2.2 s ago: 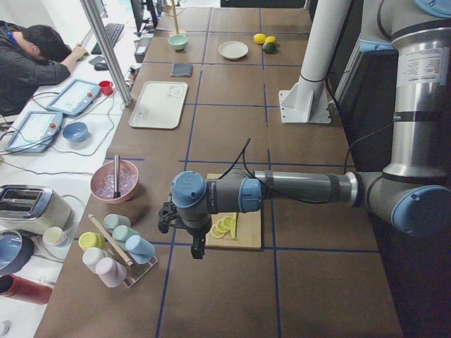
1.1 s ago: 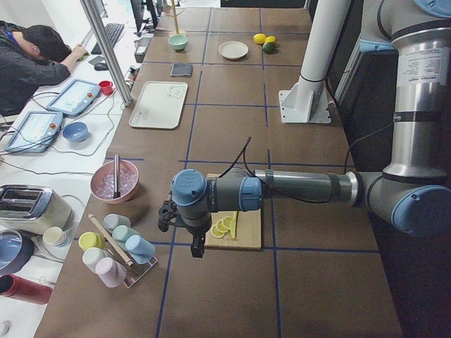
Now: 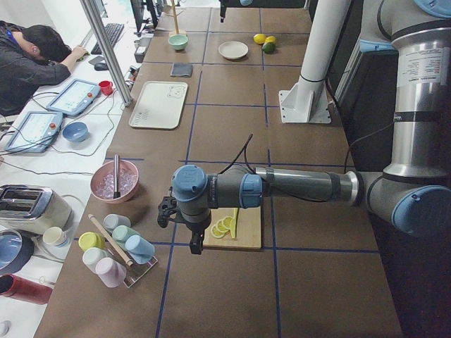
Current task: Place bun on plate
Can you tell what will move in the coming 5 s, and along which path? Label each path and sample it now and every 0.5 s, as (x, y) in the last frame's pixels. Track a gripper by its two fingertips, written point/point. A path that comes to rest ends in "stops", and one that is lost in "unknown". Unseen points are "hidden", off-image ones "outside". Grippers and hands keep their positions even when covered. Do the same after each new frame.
cream round plate: (233, 50) (233, 50) (233, 50) (233, 50) (233, 50) (232, 47) (230, 46) (227, 65) (223, 83) (223, 93) (225, 97)
robot's right gripper: (223, 24)/(224, 20) (228, 39)/(230, 35) (235, 45)/(236, 40) (235, 46)/(237, 41) (235, 45)/(236, 44) (235, 43)/(236, 43) (231, 39)/(231, 39) (223, 59)/(223, 59) (228, 84)/(228, 84) (231, 90)/(231, 90) (231, 91)/(232, 90)

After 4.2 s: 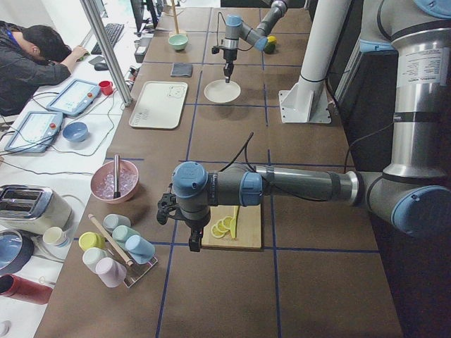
cream round plate: (222, 91) (224, 95) (225, 99) stops
robot's left gripper: (199, 247)/(203, 221) (198, 246)/(203, 220) (195, 244)/(200, 218) (187, 212)/(193, 190) (205, 182)/(207, 163) (218, 181)/(218, 163) (224, 182)/(223, 166) (225, 187)/(225, 171) (225, 187)/(224, 171) (227, 187)/(226, 172) (228, 188)/(228, 174)
robot's right gripper: (230, 88)/(230, 88) (231, 91)/(232, 91) (228, 89)/(230, 87) (220, 76)/(225, 71) (215, 62)/(218, 56) (210, 50)/(212, 43) (210, 41)/(211, 34) (211, 36)/(211, 29) stops

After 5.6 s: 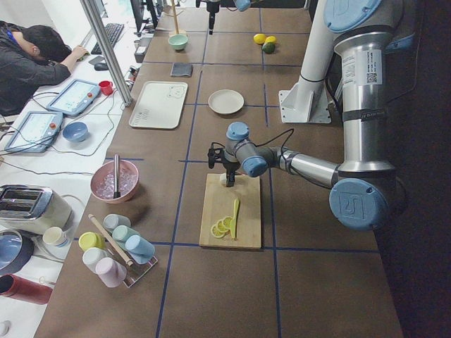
small white bun: (227, 179) (227, 179) (227, 172) (225, 150) (224, 129) (224, 111) (226, 104) stops
robot's left gripper: (229, 187)/(228, 175) (229, 186)/(228, 177) (230, 184)/(229, 179) (232, 169)/(232, 164) (224, 131)/(224, 126) (227, 107)/(227, 103) (228, 103)/(228, 99) (228, 104)/(228, 100) (229, 105)/(229, 100) (229, 107)/(229, 97) (222, 105)/(222, 93)
robot's right gripper: (211, 36)/(212, 29) (212, 36)/(212, 29) (212, 35)/(212, 29) (213, 34)/(214, 28) (214, 30)/(215, 24) (216, 27)/(216, 21) stops

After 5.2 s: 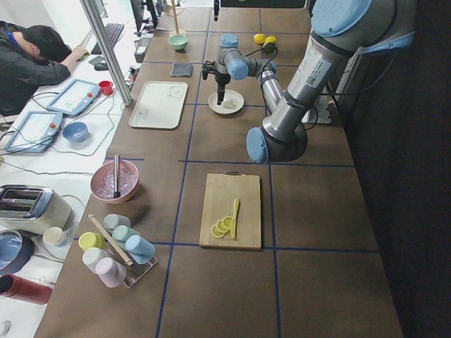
robot's left gripper: (219, 105)/(219, 94) (206, 122)/(208, 109) (188, 155)/(193, 139) (176, 205)/(183, 184) (184, 250)/(189, 224) (199, 264)/(203, 238) (198, 257)/(202, 231) (199, 259)/(202, 232) (204, 258)/(206, 231) stops
robot's right gripper: (216, 23)/(216, 17) (221, 13)/(219, 7) (226, 9)/(224, 4) (229, 7)/(228, 2) stops

